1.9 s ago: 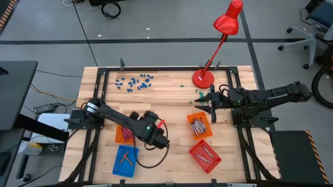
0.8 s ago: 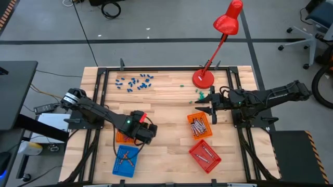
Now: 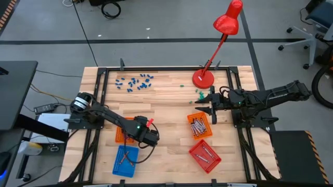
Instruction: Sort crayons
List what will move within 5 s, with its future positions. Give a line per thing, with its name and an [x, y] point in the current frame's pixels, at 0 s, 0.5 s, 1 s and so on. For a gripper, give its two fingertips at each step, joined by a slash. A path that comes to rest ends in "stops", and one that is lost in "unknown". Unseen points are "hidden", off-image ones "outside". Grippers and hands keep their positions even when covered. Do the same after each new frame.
robot's left gripper: [140, 131]/[145, 133] [133, 131]/[138, 132] [139, 134]/[144, 135] [142, 136]/[146, 137] [143, 132]/[147, 133] [144, 131]/[148, 132] [145, 130]/[149, 131] [144, 130]/[148, 132] [145, 131]/[147, 131] [146, 131]/[147, 131] [151, 131]/[152, 132]

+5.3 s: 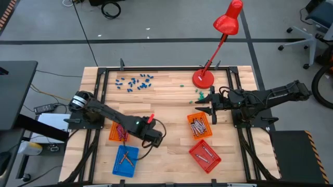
robot's left gripper: [149, 135]/[150, 136] [138, 155]/[139, 156] [126, 159]/[127, 160] [129, 156]/[133, 158] [137, 144]/[140, 146] [142, 132]/[146, 134] [142, 129]/[145, 131] [142, 130]/[145, 131] [144, 130]/[144, 131] [145, 133]/[145, 134] [135, 157]/[135, 157]

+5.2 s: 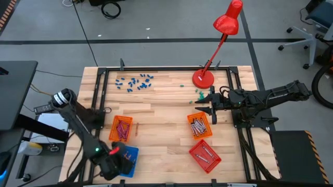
robot's left gripper: [125, 164]/[126, 165] [122, 163]/[125, 165] [131, 155]/[134, 157] [138, 134]/[141, 136] [139, 128]/[142, 129] [135, 126]/[138, 127] [135, 128]/[138, 129] [135, 129]/[138, 130] [137, 129]/[137, 129] [142, 129]/[142, 130] [141, 145]/[142, 146]

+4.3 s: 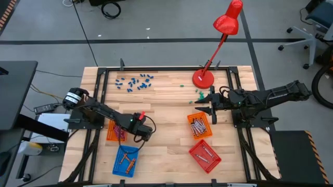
robot's left gripper: [139, 130]/[140, 130] [144, 136]/[145, 136] [131, 158]/[132, 159] [125, 161]/[126, 161] [123, 158]/[126, 159] [120, 141]/[124, 144] [128, 118]/[129, 119] [121, 101]/[121, 101] [116, 94]/[116, 94] stops
robot's right gripper: [195, 108]/[195, 103] [195, 108]/[195, 103] [195, 108]/[195, 103] [195, 108]/[195, 103] [195, 108]/[195, 103] [196, 107]/[196, 102] [210, 95]/[210, 92] [222, 86]/[223, 84] [214, 89]/[215, 87] [212, 91]/[213, 88] [214, 85]/[216, 82]

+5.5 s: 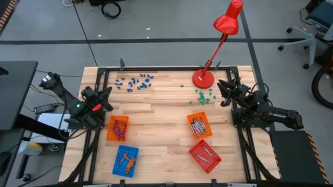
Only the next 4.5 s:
robot's left gripper: [112, 88]/[112, 88] [122, 93]/[123, 94] [148, 124]/[148, 125] [139, 118]/[139, 118] [134, 112]/[134, 112] stops
robot's right gripper: [217, 83]/[219, 80] [218, 81]/[218, 79] [218, 81]/[219, 79] [218, 81]/[219, 79] [218, 81]/[219, 79] [208, 96]/[208, 94] stops

